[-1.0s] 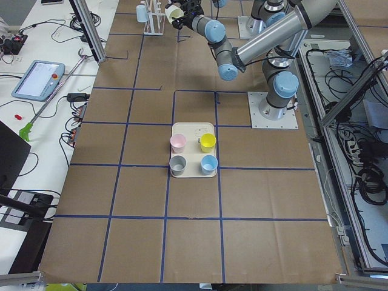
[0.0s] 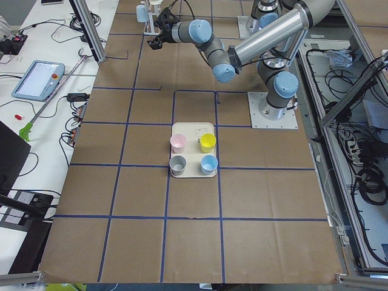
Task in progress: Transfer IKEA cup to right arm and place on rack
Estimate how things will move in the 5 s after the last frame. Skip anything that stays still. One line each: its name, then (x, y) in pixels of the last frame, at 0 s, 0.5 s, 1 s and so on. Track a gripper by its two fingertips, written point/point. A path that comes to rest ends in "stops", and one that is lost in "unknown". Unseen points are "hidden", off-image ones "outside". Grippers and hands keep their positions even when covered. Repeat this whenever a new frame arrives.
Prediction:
cream plastic cup: (156, 1) hidden hidden hidden hidden hidden hidden (144, 2) stops
robot's left gripper: (149, 43)/(158, 29) (155, 49)/(160, 35) (185, 52)/(187, 39) (191, 53)/(192, 41) (190, 54)/(190, 41) (189, 56)/(190, 44) (185, 55)/(186, 43) stops

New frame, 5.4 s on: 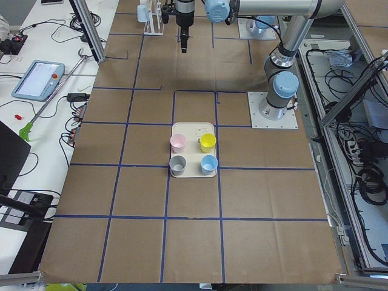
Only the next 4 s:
robot's right gripper: outside (178, 2)/outside outside outside outside stops

